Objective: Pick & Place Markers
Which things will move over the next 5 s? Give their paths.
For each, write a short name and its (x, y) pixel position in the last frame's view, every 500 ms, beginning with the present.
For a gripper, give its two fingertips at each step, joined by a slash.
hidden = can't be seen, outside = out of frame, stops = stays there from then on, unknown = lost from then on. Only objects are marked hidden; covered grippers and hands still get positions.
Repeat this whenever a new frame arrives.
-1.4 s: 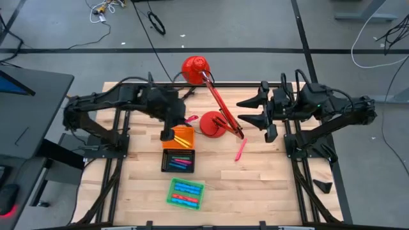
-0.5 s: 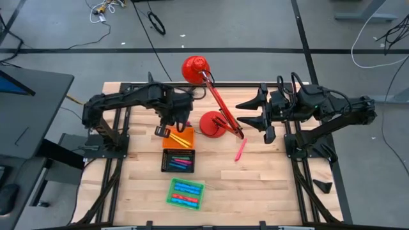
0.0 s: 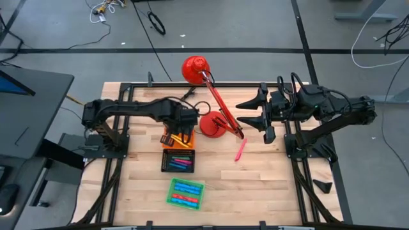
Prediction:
robot's left gripper: (178, 128)/(177, 129) (177, 136)/(177, 138) (176, 136)/(175, 138) (180, 133)/(178, 139) (194, 131)/(193, 137) (200, 126)/(200, 133) (200, 118)/(199, 127) (200, 120)/(200, 127) (200, 121)/(199, 128) stops
robot's right gripper: (237, 118)/(236, 107) (236, 116)/(236, 105) (236, 116)/(236, 105) (236, 117)/(235, 106) (236, 119)/(235, 108) (236, 121)/(236, 110) (237, 123)/(237, 112) (252, 134)/(250, 125) (259, 130)/(254, 122) (253, 126)/(249, 118) (251, 134)/(247, 127)

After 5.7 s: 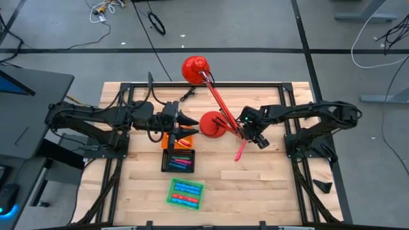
pink marker: (241, 149) (241, 149) (235, 146) (243, 135) (252, 124) stops
robot's right gripper: (249, 142)/(245, 136) (247, 144)/(244, 139) (247, 142)/(246, 142) (260, 140)/(260, 139) (266, 126)/(266, 126) (268, 109)/(268, 109) (268, 109)/(268, 109) (264, 111)/(263, 102) (267, 114)/(260, 105) (264, 119)/(258, 111) (260, 126)/(253, 119)

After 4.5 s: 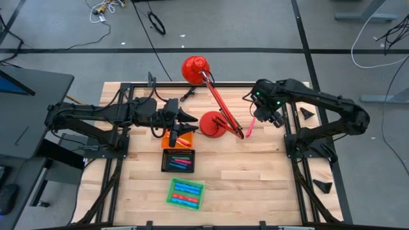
pink marker: (251, 127) (251, 127) (251, 127) (250, 127) (246, 129) (249, 131) (265, 126) (270, 112) (263, 100) (252, 93) (240, 91)
robot's right gripper: (264, 119)/(258, 111) (260, 126)/(253, 119) (256, 125)/(250, 119) (254, 127)/(249, 123) (252, 126)/(252, 126) (258, 127)/(258, 126) (271, 126)/(271, 125) (276, 114)/(276, 114) (270, 104)/(270, 104) (253, 92)/(253, 92) (250, 90)/(250, 90)

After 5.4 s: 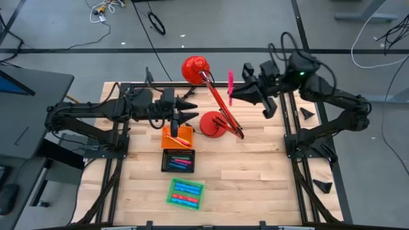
pink marker: (231, 88) (215, 94) (199, 100) (192, 103) (190, 105) (191, 109) (191, 113) (189, 123) (186, 122) (184, 130) (181, 134)
robot's left gripper: (198, 108)/(199, 115) (197, 106)/(197, 114) (198, 108)/(197, 116) (197, 111)/(197, 118) (197, 116)/(197, 118) (197, 120)/(196, 122) (187, 117)/(187, 118) (182, 124)/(182, 126) (177, 121)/(176, 123) (175, 129)/(174, 130) (169, 135)/(169, 136)
robot's right gripper: (231, 95)/(230, 95) (208, 101)/(208, 101) (196, 109)/(196, 109) (190, 110)/(190, 110) (190, 114)/(190, 113) (201, 112)/(198, 104) (215, 106)/(212, 98) (248, 112)/(244, 103) (272, 113)/(268, 105) (278, 119)/(274, 111) (279, 123)/(276, 116)

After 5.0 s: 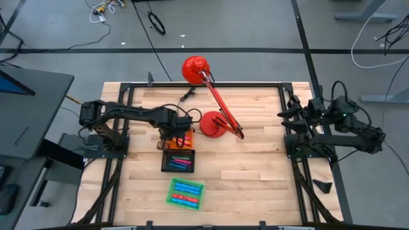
robot's left gripper: (169, 135)/(169, 136) (169, 133)/(169, 134) (170, 130)/(166, 138) (169, 130)/(166, 138) (168, 130)/(165, 139) (167, 130)/(164, 139) (168, 135)/(167, 144) (175, 128)/(174, 138) (182, 109)/(182, 121) (169, 101)/(170, 109) (162, 115)/(162, 115)
robot's right gripper: (279, 123)/(276, 116) (280, 126)/(276, 119) (279, 124)/(276, 117) (272, 121)/(270, 115) (262, 117)/(262, 111) (257, 116)/(259, 111) stops

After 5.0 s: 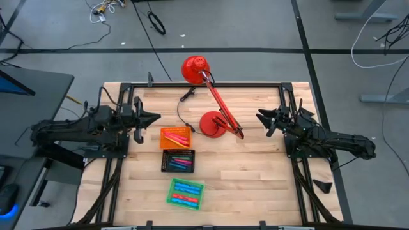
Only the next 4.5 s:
robot's left gripper: (162, 115)/(162, 115) (159, 122)/(159, 122) (159, 121)/(159, 121) (156, 121)/(156, 122) (160, 128)/(160, 128) stops

